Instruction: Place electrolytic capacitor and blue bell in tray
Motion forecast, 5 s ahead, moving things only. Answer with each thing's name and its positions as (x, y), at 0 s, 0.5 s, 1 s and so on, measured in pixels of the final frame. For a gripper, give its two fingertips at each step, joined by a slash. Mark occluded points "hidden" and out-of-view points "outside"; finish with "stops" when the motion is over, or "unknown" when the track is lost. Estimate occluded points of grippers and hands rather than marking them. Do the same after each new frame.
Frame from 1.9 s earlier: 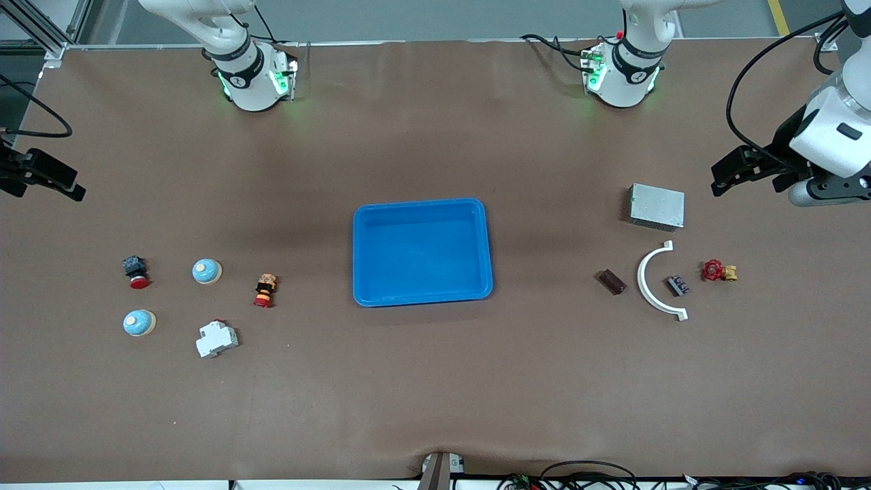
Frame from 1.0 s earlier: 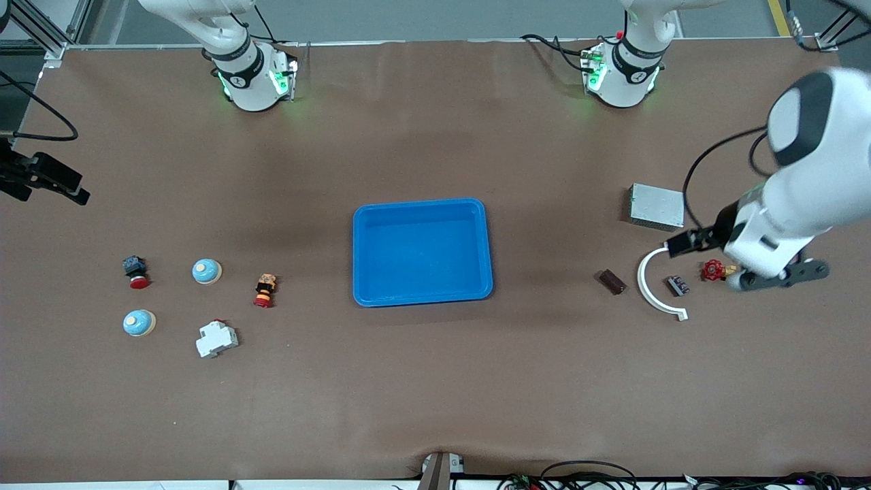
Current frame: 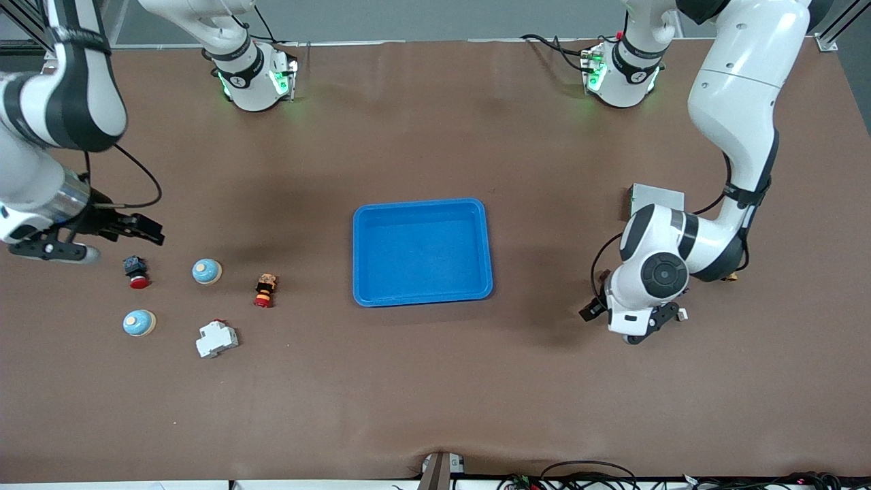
blue bell: (205, 271) (205, 271) (205, 271) (205, 271) (205, 271) (203, 269) (222, 256) (299, 234) (351, 230) (374, 233) (385, 235)
dark brown electrolytic capacitor: (611, 282) (611, 282) (611, 282) (611, 282) hidden hidden hidden hidden (450, 233) stops
robot's left gripper: (588, 310)/(617, 288) (598, 305)/(623, 280) (601, 294)/(623, 272) (606, 286)/(614, 277) (581, 282)/(590, 274) (507, 260)/(516, 252) (447, 235)/(454, 227) (445, 241)/(457, 226) (515, 285)/(537, 255) (620, 303)/(646, 276) (678, 298)/(709, 276)
robot's right gripper: (120, 238)/(162, 242) (154, 262)/(192, 265) (183, 268)/(217, 271) (186, 269)/(220, 272) (189, 270)/(222, 273) (194, 267)/(218, 269) (205, 251)/(231, 258) (297, 225)/(321, 236) (348, 218)/(370, 230) (365, 223)/(385, 237) (376, 225)/(395, 238)

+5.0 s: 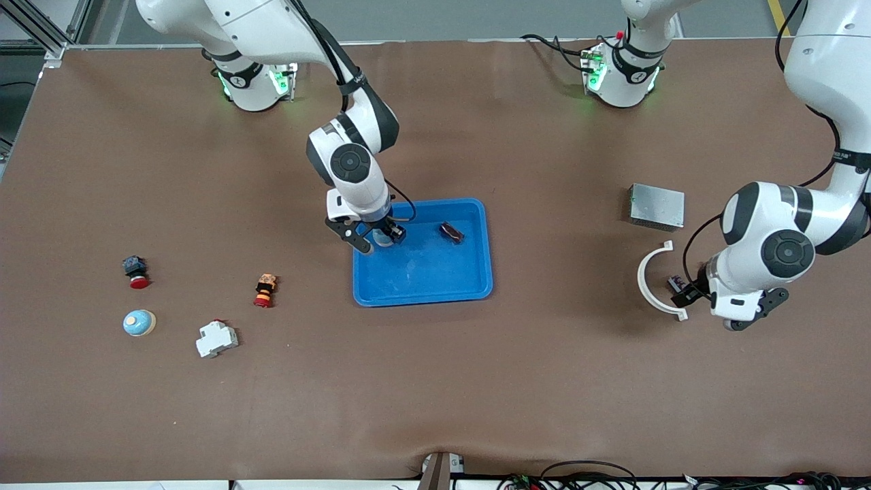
black striped electrolytic capacitor: (676, 284) (676, 284) (676, 284) (674, 284) hidden hidden hidden hidden (461, 272) stops
robot's left gripper: (679, 298)/(709, 276) (668, 295)/(693, 277) (666, 290)/(686, 275) (670, 287)/(681, 280) (627, 283)/(639, 275) (517, 264)/(528, 256) (464, 266)/(473, 257) (452, 275)/(462, 265) (473, 307)/(502, 282) (575, 329)/(615, 311) (653, 312)/(702, 300)
robot's right gripper: (377, 225)/(395, 238) (383, 228)/(401, 242) (378, 225)/(404, 245) (306, 244)/(344, 258) (181, 280)/(225, 277) (109, 302)/(152, 291) (111, 315)/(150, 303) (107, 325)/(145, 311) (111, 329)/(148, 316) stops

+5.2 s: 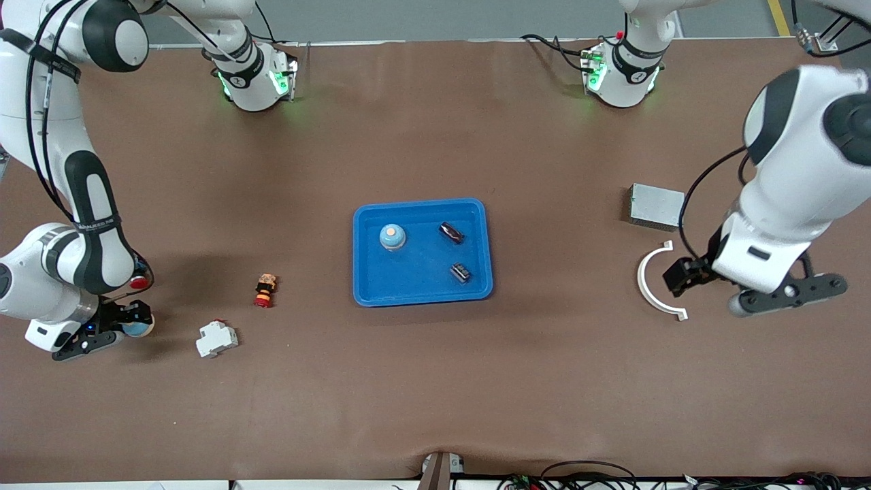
blue bell: (137, 323) (145, 322) (174, 305) (239, 284) (310, 272) (347, 272) (369, 274) (384, 276) stops
robot's left gripper: (676, 292)/(729, 280) (717, 238)/(775, 228) (761, 168)/(822, 163) (762, 159)/(821, 153) (759, 158)/(818, 153) (751, 147)/(809, 142) (767, 127)/(827, 120) (764, 130)/(824, 123) (759, 138)/(819, 132) (768, 139)/(828, 132) (763, 146)/(825, 141)
robot's right gripper: (123, 330)/(149, 321) (132, 330)/(156, 322) (149, 309)/(175, 307) (230, 283)/(256, 291) (296, 268)/(320, 280) (344, 262)/(366, 274) (370, 265)/(390, 277) (376, 269)/(395, 281) stops

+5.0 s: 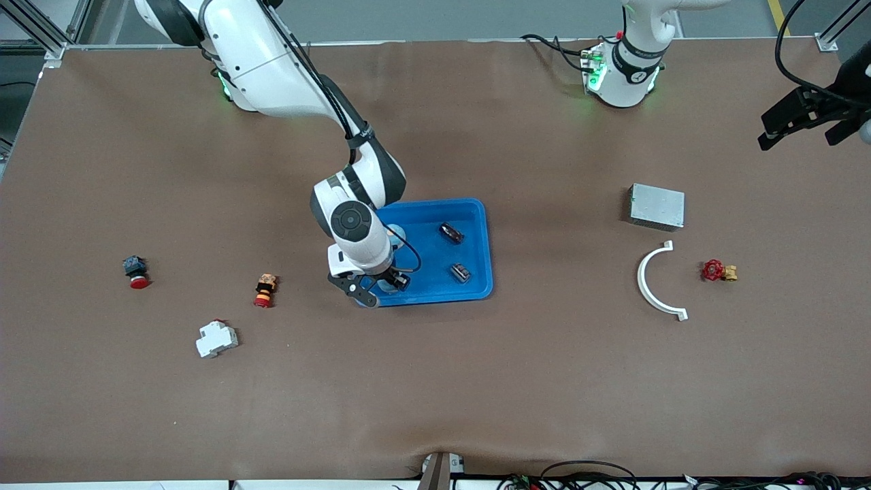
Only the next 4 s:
robot's left gripper: (763, 146)/(825, 141) (762, 151)/(824, 146) (758, 154)/(820, 149) (753, 164)/(813, 159) (740, 165)/(799, 162) (740, 150)/(800, 147) stops
robot's right gripper: (380, 274)/(399, 286) (375, 270)/(403, 288) (368, 273)/(397, 292) (310, 283)/(348, 297) (204, 300)/(248, 301) (117, 289)/(164, 286) (65, 266)/(115, 269) (39, 242)/(90, 246) (18, 216)/(70, 221)

